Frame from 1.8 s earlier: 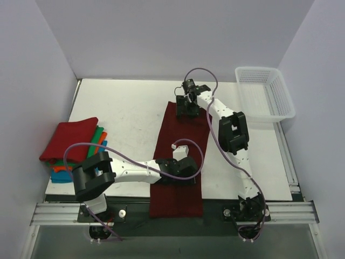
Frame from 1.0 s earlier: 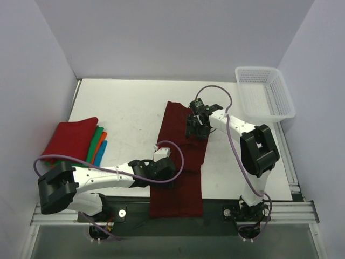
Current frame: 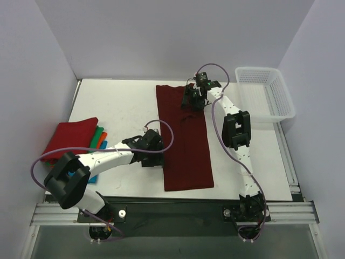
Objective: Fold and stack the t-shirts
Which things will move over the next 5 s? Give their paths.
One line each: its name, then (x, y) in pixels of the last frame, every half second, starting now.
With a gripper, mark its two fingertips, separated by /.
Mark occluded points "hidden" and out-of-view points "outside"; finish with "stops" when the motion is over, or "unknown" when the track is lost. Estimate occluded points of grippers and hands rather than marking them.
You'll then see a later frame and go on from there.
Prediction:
left gripper: (163, 165)/(163, 154) (164, 175)/(164, 163) (171, 184)/(171, 174) (169, 187)/(169, 179) (167, 190)/(168, 183) (167, 190)/(167, 183) (166, 190)/(167, 184) (165, 191)/(166, 184) (164, 191)/(165, 185) stops
right gripper: (183, 107)/(197, 110) (192, 104)/(205, 109) (207, 158)/(217, 162) (206, 168)/(212, 175) (203, 176)/(207, 185) (195, 179)/(203, 188) (194, 179)/(203, 188) (195, 179)/(204, 188) (197, 180)/(204, 189) (196, 180)/(204, 189) (202, 182)/(208, 190)

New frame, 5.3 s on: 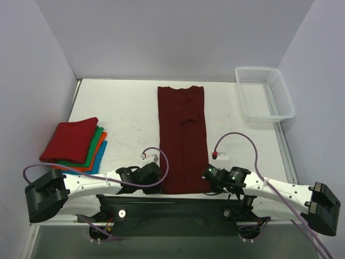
dark maroon t-shirt: (183, 141) (184, 143) (184, 143) (184, 143) (184, 143) (184, 143) (184, 143) (183, 146) (182, 146) (183, 138) (183, 131)
left gripper: (161, 193)/(162, 186) (160, 194)/(161, 187) (157, 193)/(155, 186) (158, 191)/(156, 185) (159, 192)/(157, 186) (160, 193)/(158, 188) (162, 193)/(160, 190) (161, 197)/(160, 195) (160, 190)/(159, 188) (163, 163)/(162, 161) (164, 139)/(163, 137)
right gripper: (206, 183)/(211, 192) (207, 185)/(212, 193) (211, 186)/(217, 191) (208, 188)/(214, 192) (208, 189)/(212, 193) (208, 189)/(212, 193) (207, 190)/(210, 193) (208, 193)/(210, 195) (206, 187)/(207, 189) (203, 158)/(205, 160) (200, 134)/(202, 136)

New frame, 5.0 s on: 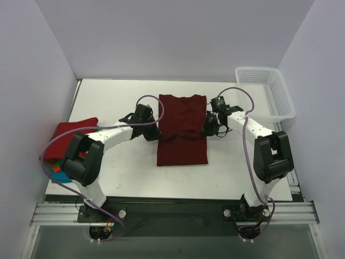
dark maroon t-shirt: (183, 131) (183, 129) (183, 128) (183, 128) (183, 130) (181, 132) (180, 132) (180, 133) (181, 134) (179, 144) (179, 153)
left gripper: (163, 139)/(163, 137) (163, 132)/(163, 130) (158, 130)/(164, 125) (162, 144)/(167, 140) (162, 156)/(165, 152) (157, 159)/(160, 155) (153, 161)/(156, 158) (154, 163)/(156, 160) (154, 165)/(156, 162) (152, 175)/(152, 173) (149, 178)/(149, 176)
right gripper: (200, 133)/(202, 135) (203, 130)/(205, 132) (202, 120)/(210, 127) (199, 141)/(207, 144) (201, 157)/(208, 160) (204, 161)/(210, 164) (204, 164)/(209, 168) (204, 164)/(207, 167) (203, 164)/(205, 166) (206, 172)/(207, 174) (209, 176)/(210, 178)

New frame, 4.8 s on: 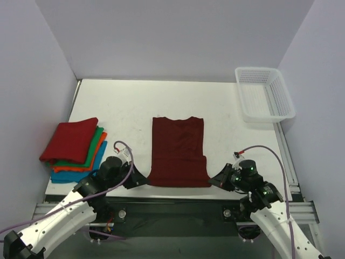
dark maroon t-shirt: (178, 153) (179, 154) (179, 152) (180, 141) (181, 132) (183, 122) (185, 111) (182, 126) (179, 142) (179, 150) (180, 152)
left gripper: (148, 183)/(149, 181) (151, 168)/(151, 166) (150, 149)/(151, 147) (155, 126)/(155, 124) (161, 118)/(162, 116) (162, 110)/(164, 108) (163, 103)/(164, 101) (158, 138)/(159, 136) (153, 174)/(154, 172) (152, 185)/(153, 183) (153, 181)/(153, 178)
right gripper: (208, 180)/(209, 182) (211, 166)/(212, 169) (209, 147)/(210, 149) (206, 122)/(207, 124) (202, 114)/(204, 116) (204, 106)/(205, 108) (207, 97)/(208, 99) (208, 132)/(209, 134) (208, 167)/(209, 169) (210, 176)/(211, 179) (213, 172)/(214, 175)

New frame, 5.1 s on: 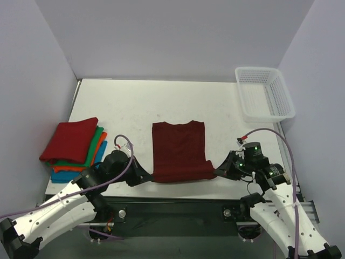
dark maroon t-shirt: (180, 153) (181, 147) (177, 139) (174, 135) (174, 135) (174, 135) (174, 135) (174, 135) (177, 135) stops
left gripper: (153, 179)/(154, 177) (156, 149)/(157, 147) (150, 128)/(155, 121) (142, 125)/(151, 115) (140, 130)/(150, 120) (143, 136)/(151, 127) (148, 139)/(154, 133) (153, 143)/(156, 139) (157, 146)/(159, 143) (156, 138)/(161, 135) (159, 125)/(163, 122)
right gripper: (213, 171)/(215, 173) (207, 139)/(209, 141) (200, 116)/(204, 119) (192, 113)/(199, 116) (190, 119)/(198, 121) (191, 121)/(197, 124) (190, 121)/(194, 123) (194, 116)/(196, 118) (199, 113)/(200, 115) (200, 116)/(206, 120) (192, 134)/(201, 138)

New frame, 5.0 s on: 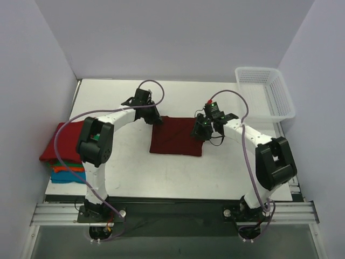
dark maroon t-shirt: (177, 136) (177, 135) (184, 137) (185, 137) (185, 137) (188, 136) (171, 130) (142, 116) (121, 110) (101, 106) (91, 102)
left gripper: (160, 124)/(163, 121) (157, 124)/(160, 121) (146, 123)/(157, 115) (153, 134)/(165, 128) (159, 134)/(170, 129) (165, 133)/(171, 130) (150, 128)/(152, 126) (122, 113)/(123, 110) (103, 103)/(105, 100) (85, 95)/(86, 92) (75, 89)/(76, 86)
right gripper: (191, 135)/(201, 140) (194, 146)/(200, 149) (202, 145)/(206, 148) (206, 133)/(212, 137) (206, 133)/(214, 137) (203, 130)/(213, 134) (201, 127)/(213, 132) (200, 130)/(212, 136) (197, 132)/(210, 138) (195, 133)/(208, 138) (195, 133)/(207, 139)

